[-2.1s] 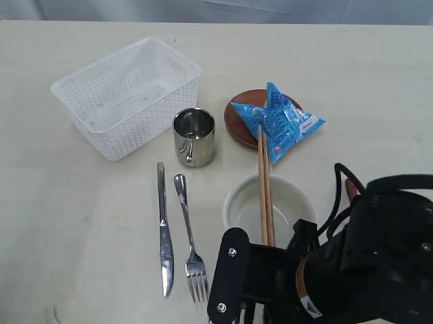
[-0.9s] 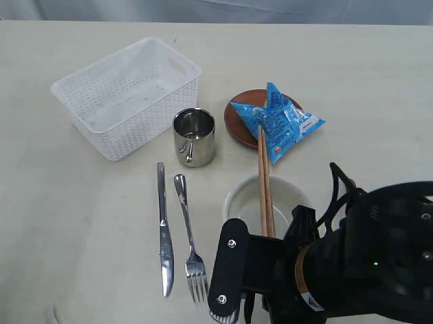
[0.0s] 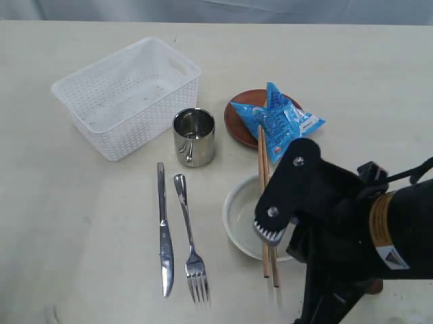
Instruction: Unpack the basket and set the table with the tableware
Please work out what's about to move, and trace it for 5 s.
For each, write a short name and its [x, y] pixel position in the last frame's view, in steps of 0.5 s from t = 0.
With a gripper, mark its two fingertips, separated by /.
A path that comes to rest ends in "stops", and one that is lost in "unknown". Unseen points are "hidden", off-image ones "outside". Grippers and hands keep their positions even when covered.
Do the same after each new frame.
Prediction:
dark red wooden spoon: [362, 240] [362, 240] [362, 240] [359, 237] [348, 224] [339, 212] [340, 217] stops
robot's left gripper: outside outside [13, 26]/[13, 26] [13, 27]/[13, 27] [13, 27]/[13, 27] [13, 27]/[13, 27] [13, 26]/[14, 27] [29, 16]/[51, 23] outside [123, 171]/[124, 171] [158, 172]/[158, 172]
robot's right gripper: [292, 252]/[292, 252] [333, 241]/[333, 241] [349, 217]/[375, 214] [339, 214]/[358, 213] [334, 194]/[342, 195] [329, 194]/[337, 194] [323, 195]/[343, 196] [319, 196]/[355, 198] [339, 103]/[381, 101] [361, 80]/[407, 78] [358, 91]/[403, 89]

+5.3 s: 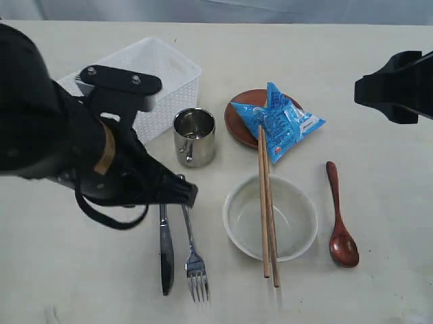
silver fork: [191, 240] [191, 240] [191, 240] [191, 240] [191, 240] [191, 240] [195, 238] [199, 237] [202, 235] [201, 231] [201, 231]
robot's left gripper: [147, 193]/[147, 194] [188, 218]/[189, 218] [180, 214]/[209, 215] [180, 232]/[208, 234] [188, 234]/[215, 237] [188, 240]/[205, 242] [195, 240]/[199, 241] [199, 239]/[203, 239] [209, 232]/[213, 232] [202, 228]/[206, 228] [201, 232]/[212, 231]

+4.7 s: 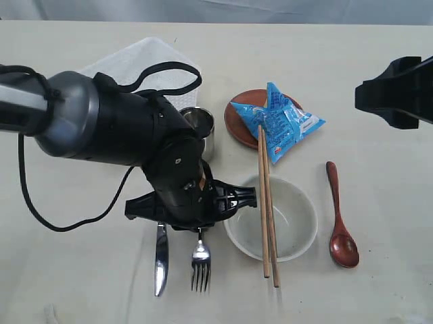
robot's left gripper: [203, 230]/[207, 229] [195, 233]/[219, 230] [190, 226]/[215, 224] [171, 208]/[196, 207] [149, 218]/[174, 220] [153, 219]/[177, 221] [160, 223]/[169, 224] [163, 226]/[171, 226] [169, 223]/[177, 223] [169, 223]/[177, 223] [163, 224]/[182, 224]

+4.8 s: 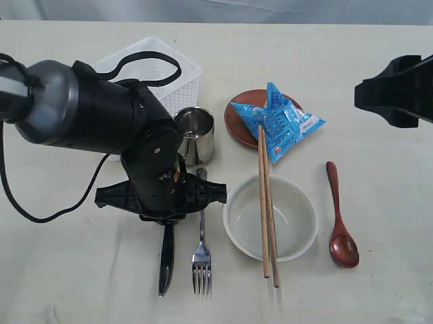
stainless steel cup: [194, 136] [194, 136] [194, 136] [194, 136] [194, 136] [194, 136] [194, 136] [194, 136] [194, 136] [194, 136] [196, 127]
robot's left gripper: [169, 223]/[177, 223] [159, 224]/[186, 223] [160, 207]/[188, 207] [136, 141]/[165, 144] [124, 66]/[149, 81] [178, 80]/[184, 87] [181, 105]/[182, 107] [195, 102]/[195, 102] [197, 128]/[198, 128] [201, 135]/[201, 135] [199, 120]/[199, 120]
robot's right gripper: [356, 97]/[401, 94] [356, 97]/[401, 95] [356, 98]/[401, 95] [356, 101]/[401, 93] [346, 114]/[389, 106] [347, 125]/[390, 115] stops

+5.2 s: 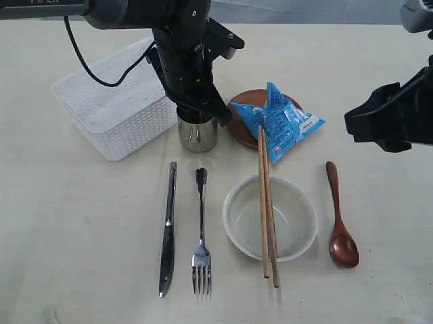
robot's left gripper: [195, 116]/[196, 117] [192, 104]/[204, 114] [188, 75]/[206, 88] outside outside outside outside outside outside outside outside
robot's right gripper: [347, 124]/[389, 113] [347, 124]/[389, 113] [347, 124]/[389, 112] [373, 114]/[373, 114] [387, 108]/[387, 108] [426, 87]/[427, 87] outside outside outside stops

